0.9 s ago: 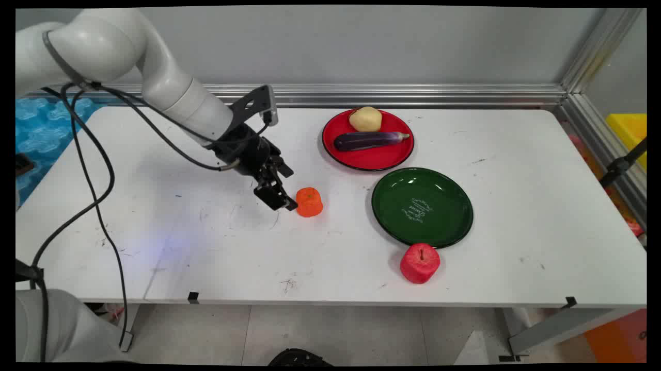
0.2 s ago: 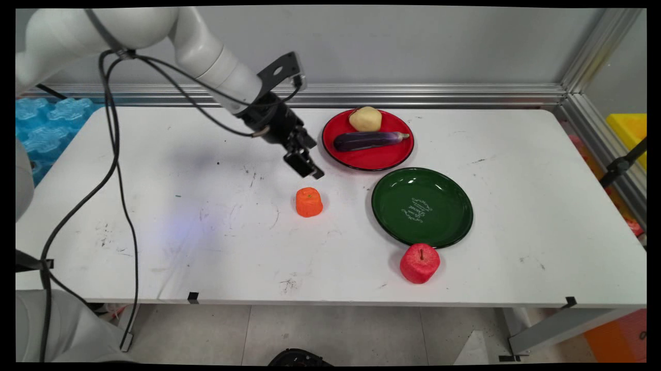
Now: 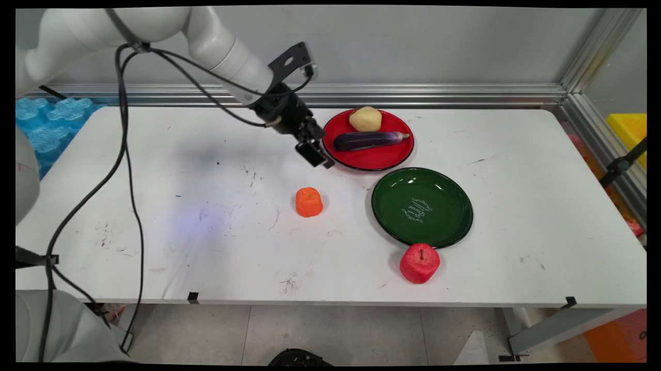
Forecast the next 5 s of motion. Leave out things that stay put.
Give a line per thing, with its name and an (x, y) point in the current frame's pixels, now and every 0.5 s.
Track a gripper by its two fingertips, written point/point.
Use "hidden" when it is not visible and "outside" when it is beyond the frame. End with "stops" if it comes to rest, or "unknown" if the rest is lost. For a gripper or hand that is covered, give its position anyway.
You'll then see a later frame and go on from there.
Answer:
robot gripper: (332, 165)/(324, 135) (343, 150)/(339, 122) (351, 147)/(347, 120) (354, 145)/(350, 119) (352, 147)/(349, 120) (351, 148)/(349, 122) (350, 149)/(349, 125) (351, 149)/(350, 129) (351, 149)/(351, 132) (351, 147)/(351, 133) (352, 139)/(352, 125)

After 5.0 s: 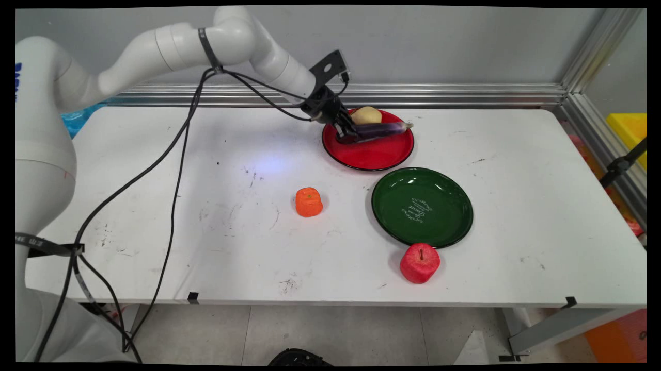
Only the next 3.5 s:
purple eggplant: (372, 132) (365, 132) (354, 138) (342, 143) (335, 145) (328, 150) (322, 161) (316, 172)
robot gripper: (352, 139)/(352, 125) (345, 140)/(344, 126) (334, 146)/(332, 132) (322, 151)/(321, 136) (314, 154)/(314, 139) (307, 158)/(308, 142) (300, 168)/(303, 153) (294, 178)/(299, 163)

